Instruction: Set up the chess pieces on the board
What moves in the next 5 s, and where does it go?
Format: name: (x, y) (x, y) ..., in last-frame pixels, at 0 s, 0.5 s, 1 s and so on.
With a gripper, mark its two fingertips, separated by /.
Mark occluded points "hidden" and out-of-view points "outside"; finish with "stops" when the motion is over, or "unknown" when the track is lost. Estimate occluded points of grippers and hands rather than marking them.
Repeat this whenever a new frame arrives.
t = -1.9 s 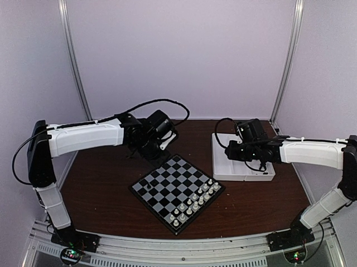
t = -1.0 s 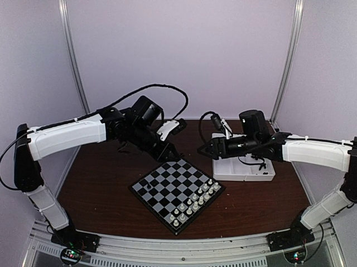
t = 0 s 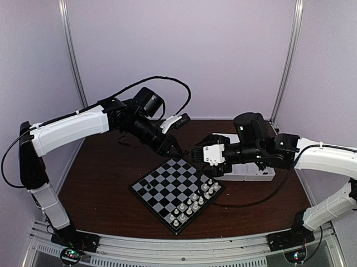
black chess rook: (186, 153) (185, 154) (185, 154) hidden hidden hidden (185, 145) (183, 143) (181, 139) (179, 138) (177, 137)
left gripper: (182, 156)/(184, 154) (182, 156)/(183, 154) (182, 156)/(183, 154) (182, 156)/(183, 153) (182, 156)/(184, 153) (178, 152)/(179, 149) (174, 148)/(175, 145) (172, 141)/(173, 138) (173, 134)/(173, 131) (176, 133)/(177, 129) (178, 133)/(179, 128)
right gripper: (190, 159)/(195, 146) (185, 158)/(189, 148) (181, 157)/(184, 150) (180, 157)/(183, 151) (180, 156)/(182, 152) (182, 152)/(184, 149) (185, 148)/(186, 146) (185, 144)/(185, 142) (182, 140)/(182, 138) (178, 140)/(178, 137) (177, 139)/(177, 137)

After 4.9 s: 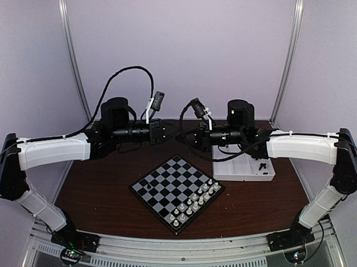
black chess rook: (177, 137) (176, 136) (177, 136) (162, 151) (147, 165) (137, 176) (136, 180) (137, 182) (138, 185) stops
left gripper: (178, 133)/(179, 128) (178, 133)/(179, 127) (178, 136)/(178, 132) (162, 150)/(163, 147) (146, 165)/(148, 162) (136, 176)/(138, 174) (135, 180)/(138, 177) (136, 183)/(139, 180) (137, 185)/(139, 183) stops
right gripper: (177, 139)/(177, 137) (176, 139)/(176, 136) (174, 142)/(178, 132) (181, 146)/(187, 134) (187, 149)/(195, 136) (191, 152)/(201, 138) stops

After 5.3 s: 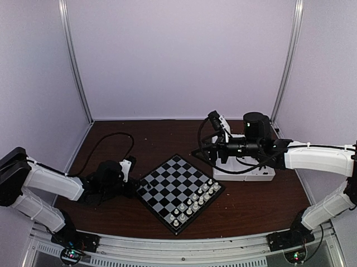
black chess knight: (261, 166) (261, 166) (261, 166) (261, 166) (261, 166) (261, 166) (261, 166) (260, 165) (257, 155) (237, 146) (204, 140)
left gripper: (136, 187)/(141, 182) (135, 182)/(141, 176) (140, 170)/(146, 162) (144, 166)/(151, 159) (146, 165)/(153, 158) (147, 165)/(153, 157) (147, 165)/(153, 157) (147, 165)/(153, 157) (150, 166)/(156, 159) (160, 162)/(166, 156) (170, 156)/(175, 150)
right gripper: (191, 153)/(201, 140) (193, 152)/(202, 140) (217, 147)/(224, 142) (256, 149)/(259, 144) (259, 162)/(264, 162) (259, 164)/(264, 165) (259, 164)/(263, 165) (259, 164)/(262, 165) (257, 152)/(259, 153) (237, 144)/(239, 143) (206, 138)/(206, 135)

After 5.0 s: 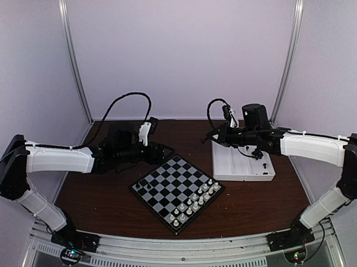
black chess knight: (204, 140) (179, 177) (178, 176) (178, 176) (178, 176) (178, 176) (178, 176) (176, 175) (174, 169) (177, 167) (179, 166)
left gripper: (170, 156)/(175, 150) (170, 157)/(175, 151) (167, 170)/(172, 164) (169, 178)/(175, 173) (174, 181)/(179, 176) (176, 180)/(179, 176) (176, 179)/(178, 176) (174, 177)/(176, 175) (172, 171)/(174, 169) (175, 168)/(176, 166) (176, 167)/(178, 165)
right gripper: (206, 138)/(206, 135) (194, 151)/(195, 148) (199, 152)/(200, 150) (209, 148)/(210, 146) (220, 146)/(220, 144) (222, 145)/(222, 143) (222, 145)/(223, 143) (221, 146)/(221, 144) (199, 157)/(202, 153) (185, 162)/(189, 157) (181, 163)/(184, 159)

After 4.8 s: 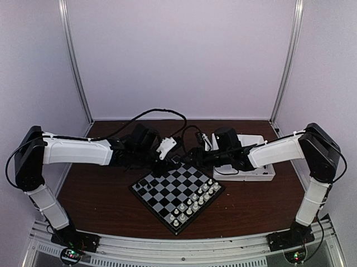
black chess knight: (178, 166) (179, 166) (180, 166) (190, 153) (191, 146) (187, 143) (183, 142) (180, 144) (178, 146) stops
left gripper: (176, 167)/(177, 165) (177, 167)/(178, 165) (176, 168)/(178, 164) (172, 170)/(176, 166) (166, 165)/(170, 159) (171, 153)/(175, 147) (182, 146)/(186, 140) (178, 147)/(185, 145) (175, 147)/(183, 146) (173, 149)/(182, 147) (173, 149)/(180, 148)
right gripper: (181, 162)/(185, 157) (181, 165)/(184, 160) (181, 168)/(182, 163) (188, 163)/(191, 158) (196, 155)/(197, 151) (200, 140)/(202, 137) (210, 138)/(211, 134) (219, 135)/(221, 132) (223, 136)/(224, 133) stops

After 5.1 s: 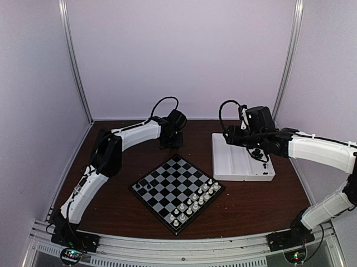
left gripper: (172, 149)/(180, 148) (170, 146)/(178, 145) (169, 140)/(177, 139) (170, 147)/(177, 146) (171, 155)/(176, 153) (170, 153)/(174, 151) (171, 146)/(176, 144) (172, 145)/(178, 144) (171, 153)/(177, 152) stops

